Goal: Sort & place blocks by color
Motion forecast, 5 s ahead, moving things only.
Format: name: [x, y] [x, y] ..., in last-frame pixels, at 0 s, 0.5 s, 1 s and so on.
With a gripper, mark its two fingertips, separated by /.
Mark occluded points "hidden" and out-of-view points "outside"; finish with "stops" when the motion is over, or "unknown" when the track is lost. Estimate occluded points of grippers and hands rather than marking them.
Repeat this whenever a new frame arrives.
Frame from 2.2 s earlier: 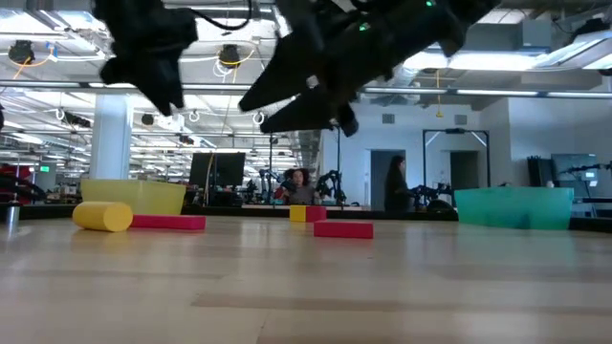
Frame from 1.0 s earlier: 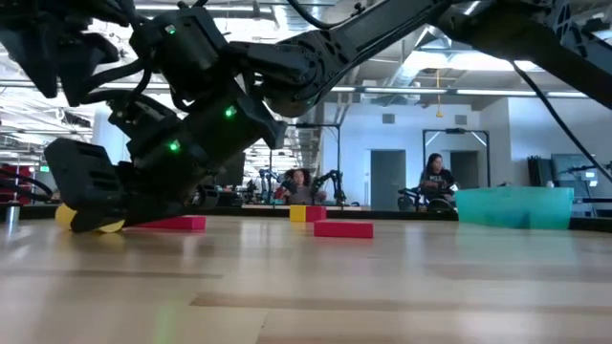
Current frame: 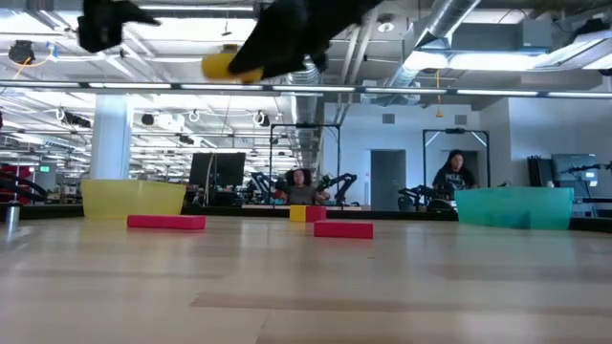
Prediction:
long yellow cylinder: [231, 67] [264, 18] [264, 20] [263, 19] [264, 21] [265, 25] hidden hidden hidden hidden hidden
robot's left gripper: [163, 24]/outside [223, 25]/outside [248, 52]/outside [268, 33]/[267, 5] [267, 31]/[266, 10] [269, 35]/[268, 15] [246, 68]/[247, 55] [161, 123]/[169, 120] [133, 156]/[151, 155] [156, 140]/[173, 135] [179, 132]/[189, 123]
robot's right gripper: [230, 72]/[238, 77] [265, 18]/[271, 26] [265, 25]/[271, 33] [265, 28]/[270, 35] [265, 31]/[271, 38] [269, 38]/[277, 43] [272, 51]/[296, 66] [287, 73]/[312, 89] [286, 87]/[313, 109] [305, 142]/[327, 152] [277, 168]/[300, 172]

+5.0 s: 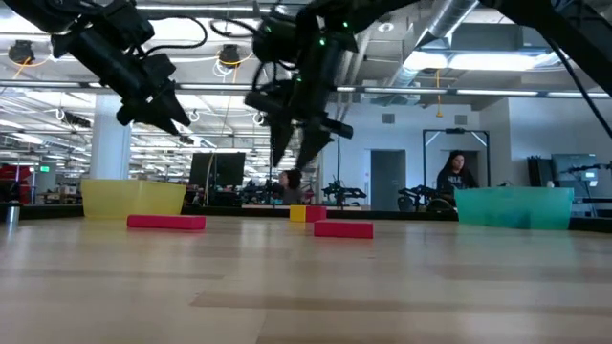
robot's left gripper: [179, 132]/[189, 123] [209, 121]/[217, 105] [221, 94]/[227, 78] [212, 115]/[220, 99] [212, 117]/[219, 100] [210, 120]/[219, 103] [204, 124]/[216, 108] [202, 127]/[210, 118] [192, 100]/[192, 100] [176, 101]/[176, 101] [178, 115]/[178, 115]
robot's right gripper: [277, 168]/[300, 172] [269, 159]/[288, 167] [284, 178]/[302, 183] [296, 201]/[311, 200] [294, 196]/[304, 195] [276, 183]/[286, 188] [242, 168]/[253, 175] [257, 180]/[258, 180] [242, 167]/[242, 168] [288, 187]/[288, 187] [298, 213]/[298, 213]

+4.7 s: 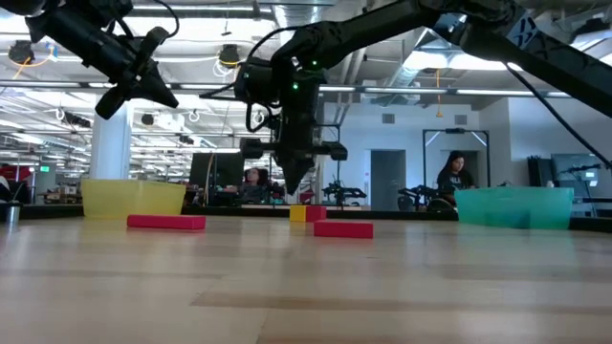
robot's left gripper: [176, 105]/[176, 105] [180, 120]/[180, 120] [185, 126]/[186, 126] [187, 123]/[187, 123] [187, 122]/[187, 122] [186, 125]/[186, 124] [181, 131]/[181, 131] [179, 133]/[179, 133] [180, 132]/[180, 132] [202, 104]/[205, 100] [190, 127]/[197, 119]
robot's right gripper: [291, 192]/[292, 192] [291, 210]/[292, 210] [305, 202]/[305, 202] [300, 204]/[301, 204] [299, 201]/[299, 201] [289, 200]/[289, 200] [283, 168]/[293, 171] [302, 211]/[312, 211] [299, 207]/[302, 207] [295, 157]/[295, 157] [297, 197]/[297, 197]

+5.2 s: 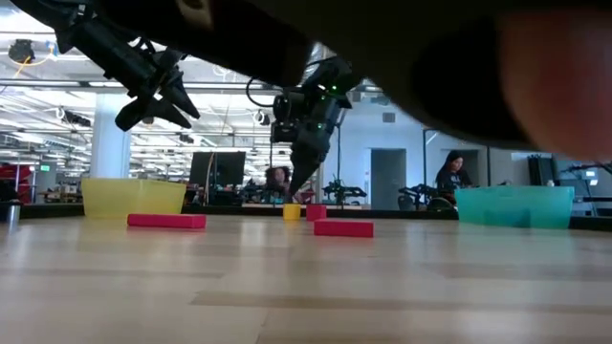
robot's left gripper: [190, 126]/[197, 118] [197, 124]/[205, 116] [202, 138]/[210, 129] [204, 134]/[210, 123] [197, 136]/[202, 126] [195, 138]/[199, 127] [184, 148]/[190, 139] [199, 141]/[207, 131] [237, 147]/[243, 139] [277, 171]/[288, 166] [292, 199]/[302, 198]
robot's right gripper: [292, 193]/[292, 193] [265, 155]/[265, 155] [266, 157]/[270, 158] [272, 184]/[298, 190] [286, 193]/[313, 194] [289, 201]/[304, 198] [302, 200]/[302, 199] [287, 190]/[287, 190] [287, 131]/[287, 131] [336, 54]/[336, 54] [375, 25]/[377, 30]

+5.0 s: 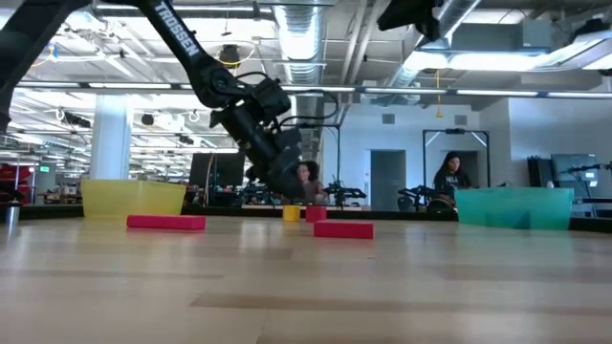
small yellow block: [292, 212] [296, 213] [298, 205] [267, 161] [201, 143] [160, 152] [149, 157] hidden hidden hidden hidden
robot's left gripper: [292, 199]/[302, 198] [291, 213]/[298, 216] [302, 210]/[304, 211] [266, 161]/[269, 162] [204, 129]/[209, 132] [146, 151]/[154, 156] [148, 159]/[160, 164] [146, 164]/[163, 168] [194, 158]/[213, 153] [208, 152]/[226, 147] [217, 146]/[237, 139]
robot's right gripper: [375, 25]/[377, 30] [382, 7]/[384, 14] [405, 40]/[411, 44] [407, 121]/[414, 121] [341, 181]/[347, 181] [311, 185]/[318, 186] [321, 189]/[322, 187] [329, 194]/[325, 191] [331, 208]/[326, 203] [328, 207]/[320, 204] [378, 211]/[374, 212]

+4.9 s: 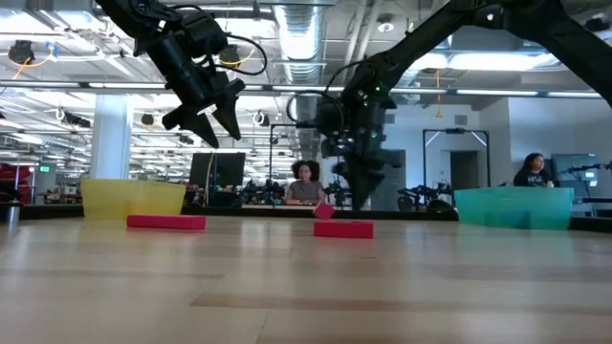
robot's left gripper: [218, 146]/[237, 139] [215, 146]/[236, 139] [214, 146]/[235, 139] [214, 145]/[235, 138] [268, 150]/[280, 141] [286, 148]/[293, 140] [313, 184]/[320, 177] [313, 202]/[316, 199] [311, 205]/[314, 206] [312, 217]/[316, 218] [305, 188]/[308, 186]
robot's right gripper: [355, 210]/[350, 210] [333, 192]/[333, 192] [315, 196]/[315, 196] [318, 195]/[318, 195] [317, 141]/[317, 141] [339, 124]/[340, 124] [343, 127]/[347, 129] [372, 115]/[377, 118] [370, 115]/[374, 117] [360, 110]/[365, 112] [352, 104]/[356, 106]

